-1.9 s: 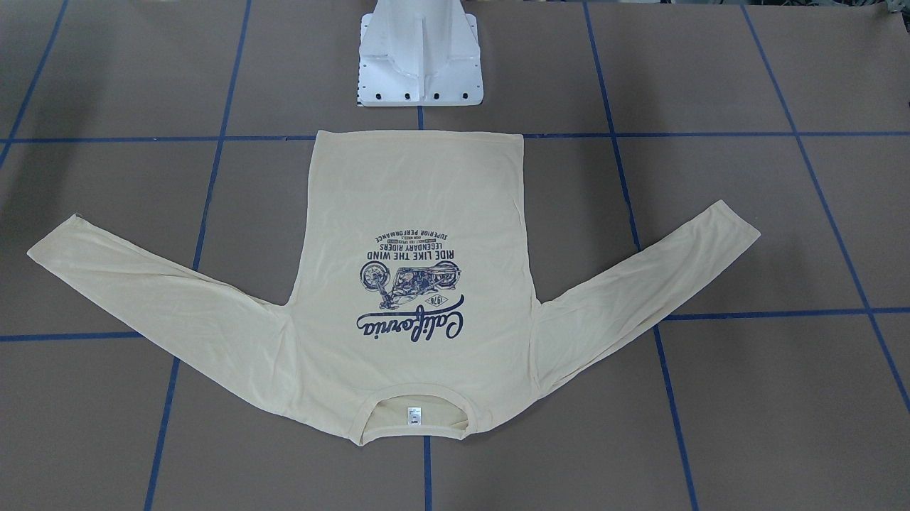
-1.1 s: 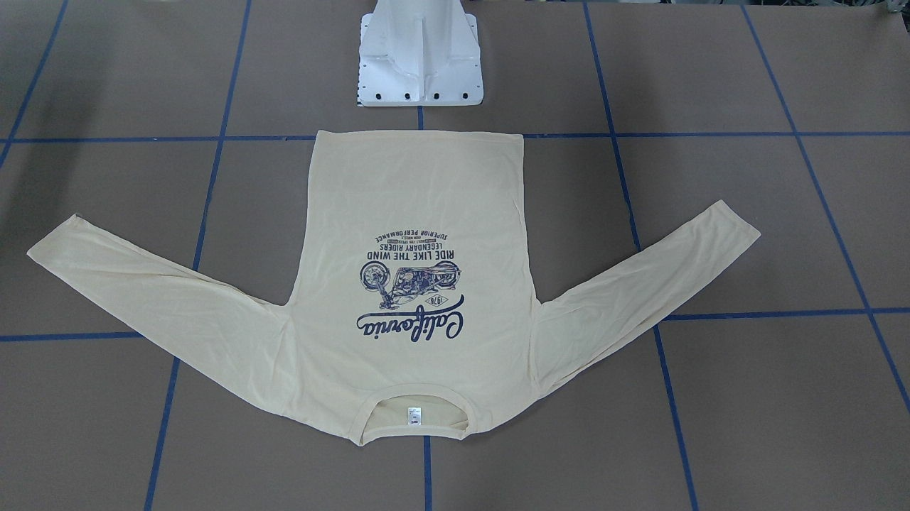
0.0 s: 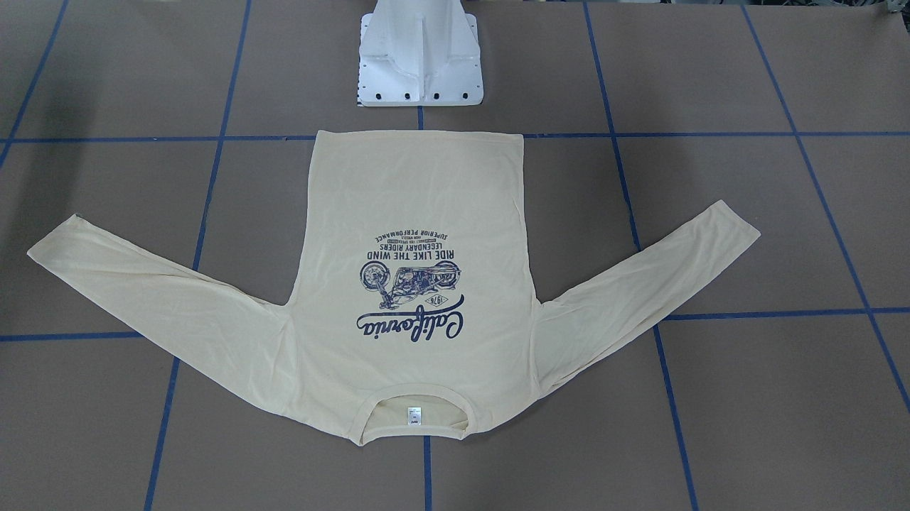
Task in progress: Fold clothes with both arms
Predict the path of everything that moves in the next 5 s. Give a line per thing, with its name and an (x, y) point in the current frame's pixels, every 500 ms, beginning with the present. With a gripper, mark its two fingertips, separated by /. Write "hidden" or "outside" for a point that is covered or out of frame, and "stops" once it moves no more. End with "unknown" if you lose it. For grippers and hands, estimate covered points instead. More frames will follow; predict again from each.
cream long-sleeve printed shirt: (407, 294) (407, 294) (407, 294) (407, 294) (407, 294) (407, 294) (408, 294) (409, 294) (414, 294) (425, 295) (436, 295)
robot's right gripper: outside outside (3, 229)/outside (43, 249)/outside (49, 253)/(15, 255) (45, 255)/(18, 257) (43, 256)/(31, 257) (52, 251)/(51, 251) (88, 255)/(87, 256) (236, 297)/(234, 297) (409, 320)/(408, 320)

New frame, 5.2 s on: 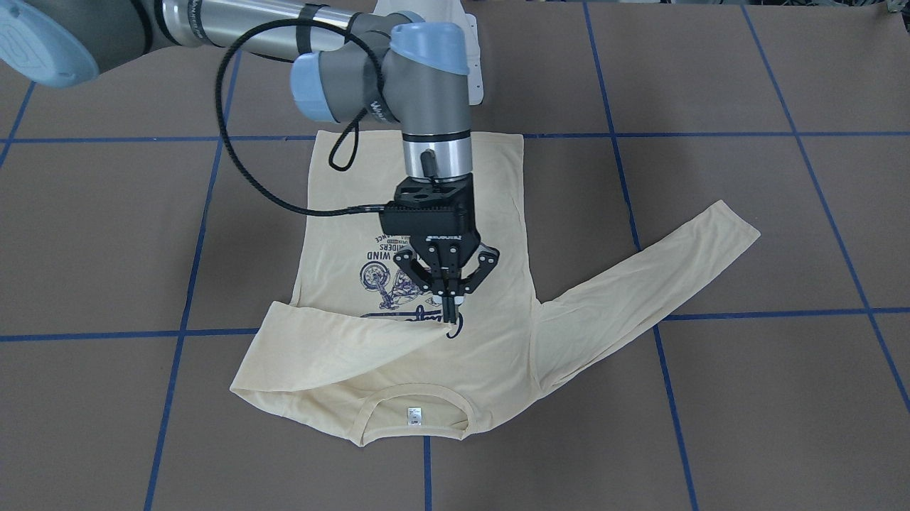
robot's left gripper: outside outside outside outside (877, 209)/(810, 188) (777, 225)/(720, 209) (763, 213)/(711, 202) (765, 213)/(718, 204) (736, 210)/(706, 204) stops
robot's right gripper: (451, 320)/(450, 320) (542, 311)/(539, 311) (601, 307)/(554, 299) (545, 332)/(478, 318) (424, 323)/(354, 318) (225, 266)/(153, 272) (66, 208)/outside (3, 177)/outside stops

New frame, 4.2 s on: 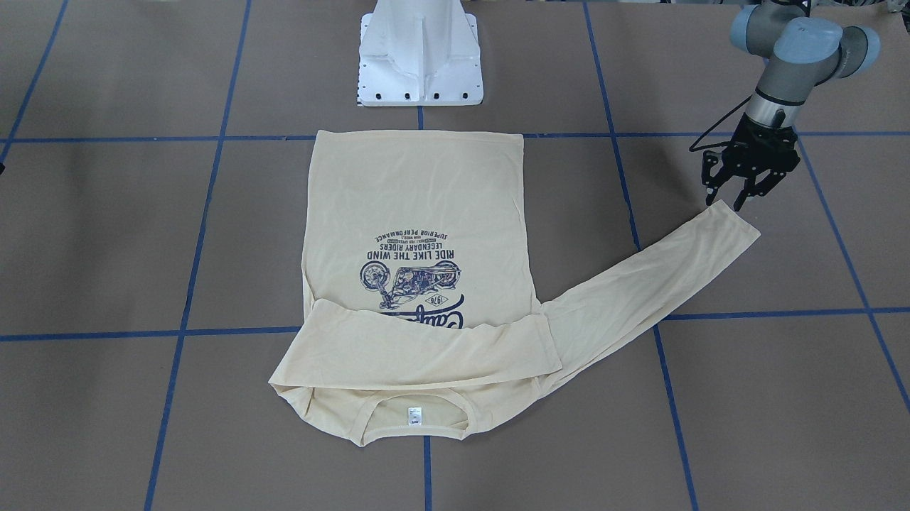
cream long-sleeve printed shirt: (446, 291) (446, 291) (446, 291) (446, 291) (446, 291) (446, 291) (446, 291) (441, 292) (434, 294) (429, 293) (424, 293)
robot's left gripper: (734, 211)/(708, 205) (734, 211)/(711, 207) (735, 212)/(712, 207) (734, 212)/(714, 208) (733, 212)/(714, 208) (725, 211)/(721, 210) (714, 205)/(714, 205) (688, 204)/(688, 204) (593, 213)/(593, 213) (477, 231)/(477, 231) (355, 286)/(355, 286)

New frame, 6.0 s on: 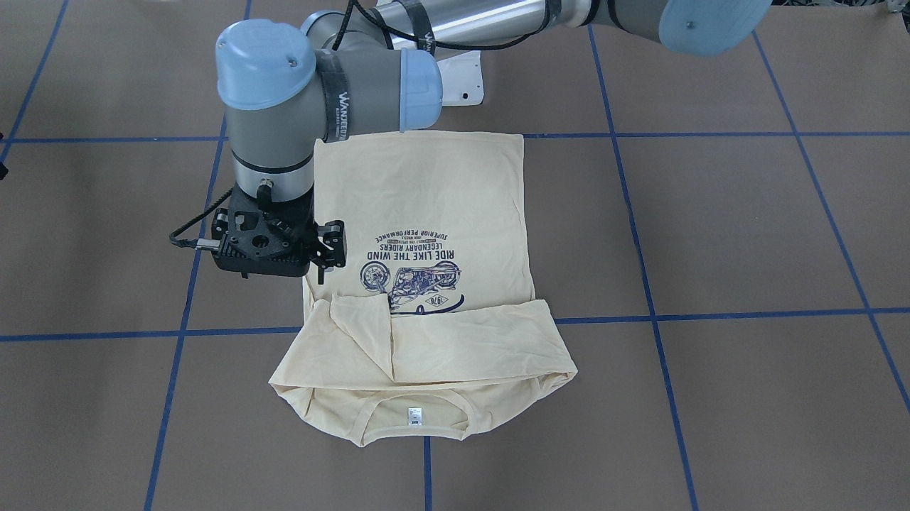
robot's left gripper: (319, 279)/(251, 273) (431, 262)/(374, 247) (540, 208)/(489, 188) (556, 170)/(510, 158) (541, 151)/(502, 143) (524, 144)/(504, 141) (526, 146)/(507, 143) (524, 145)/(508, 142) (512, 138)/(512, 138) (508, 134)/(507, 134) (508, 131)/(508, 130)
robot's right gripper: (3, 178)/outside (61, 171)/(2, 180) (174, 157)/(121, 162) (252, 132)/(203, 133) (301, 119)/(252, 117) (311, 116)/(262, 114) (311, 116)/(263, 114) (311, 116)/(263, 114) (312, 120)/(264, 118) (322, 131)/(281, 129) (323, 138)/(302, 136)

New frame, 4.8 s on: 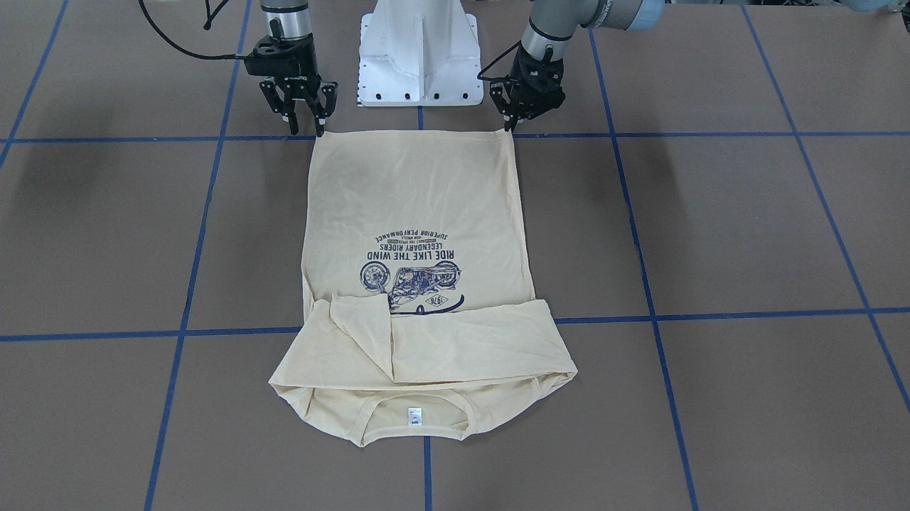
cream long-sleeve printed shirt: (419, 292) (419, 292) (419, 292) (418, 279) (413, 230) (409, 181) (411, 201) (414, 231) (417, 246) stops
robot's left gripper: (508, 131)/(507, 131) (508, 130)/(508, 130) (508, 130)/(507, 130) (507, 127)/(506, 127) (503, 93)/(502, 92) (506, 23)/(505, 23) (504, 26)/(503, 26) (522, 138)/(521, 138) (552, 206)/(551, 206) (548, 265)/(547, 264) (559, 282)/(538, 278)
robot's right gripper: (322, 136)/(294, 134) (327, 137)/(307, 136) (328, 139)/(310, 138) (330, 136)/(329, 136) (314, 118)/(313, 118) (288, 31)/(287, 31) (296, 48)/(295, 48) (305, 150)/(304, 150) (289, 212)/(288, 212) (302, 268)/(302, 268) (305, 297)/(291, 295)

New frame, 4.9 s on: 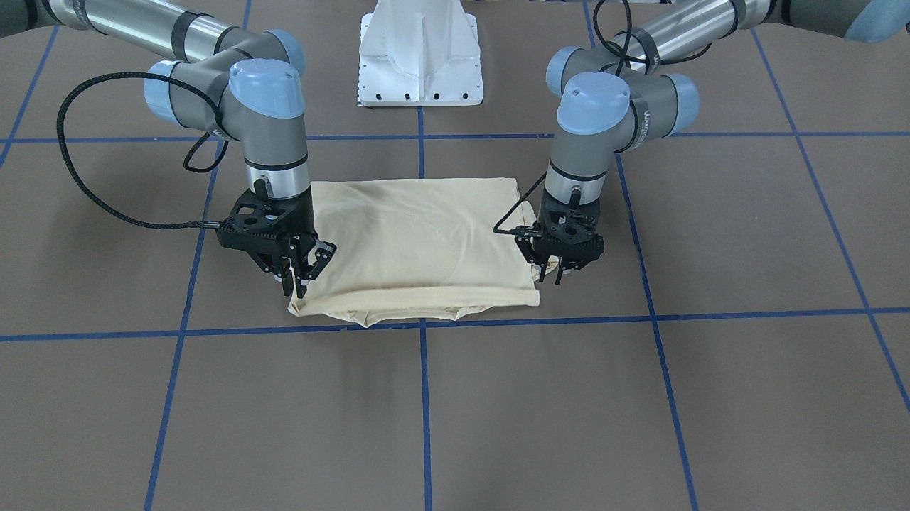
cream long-sleeve printed shirt: (417, 248) (417, 248) (417, 248) (417, 248) (417, 248) (417, 248) (417, 248) (417, 248) (436, 269) (466, 301) (496, 333)
robot's left gripper: (551, 281)/(546, 280) (580, 249)/(531, 235) (544, 189)/(498, 177) (522, 176)/(487, 167) (519, 180)/(488, 173) (519, 184)/(492, 178) (519, 187)/(496, 182) (507, 186)/(506, 186) (539, 219)/(538, 219) (585, 341)/(584, 341) (592, 431)/(590, 430)
robot's right gripper: (300, 294)/(295, 294) (308, 279)/(258, 276) (260, 245)/(202, 247) (243, 241)/(186, 245) stops

